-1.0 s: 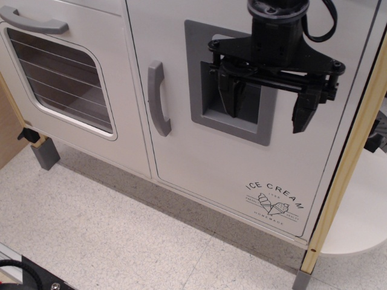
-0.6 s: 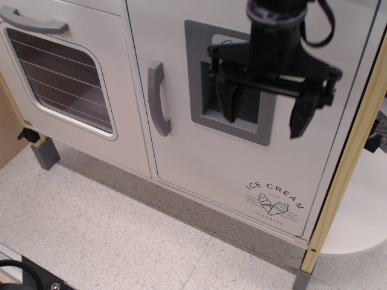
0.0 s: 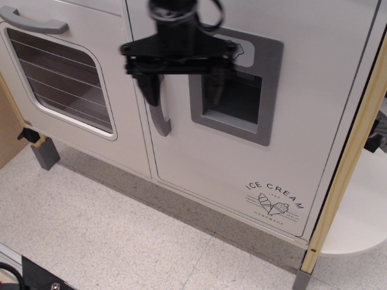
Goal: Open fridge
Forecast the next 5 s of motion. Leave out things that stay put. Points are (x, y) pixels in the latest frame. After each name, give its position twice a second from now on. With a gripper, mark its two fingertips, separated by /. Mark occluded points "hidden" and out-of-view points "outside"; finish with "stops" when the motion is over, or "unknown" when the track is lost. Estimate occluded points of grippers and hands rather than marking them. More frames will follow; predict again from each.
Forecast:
white toy fridge door: (246, 103) (246, 103) (246, 103) (246, 103) (246, 103) (244, 104) (236, 108) (226, 112) stops
black robot gripper: (154, 106)/(211, 106) (129, 92)/(176, 99) (127, 92)/(167, 103) (131, 97)/(167, 109) (140, 103)/(160, 109) (142, 107)/(154, 111) (113, 131)/(138, 138) (78, 159)/(118, 170) (45, 149)/(90, 146) (30, 119)/(77, 107) (47, 95)/(91, 79)

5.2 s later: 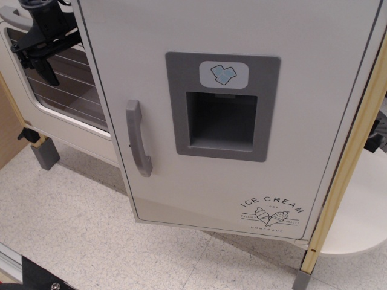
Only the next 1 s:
white toy fridge door: (226, 111) (221, 115) (212, 127)
black robot gripper: (57, 85)/(99, 69) (64, 107)/(106, 88) (69, 136)/(110, 114)

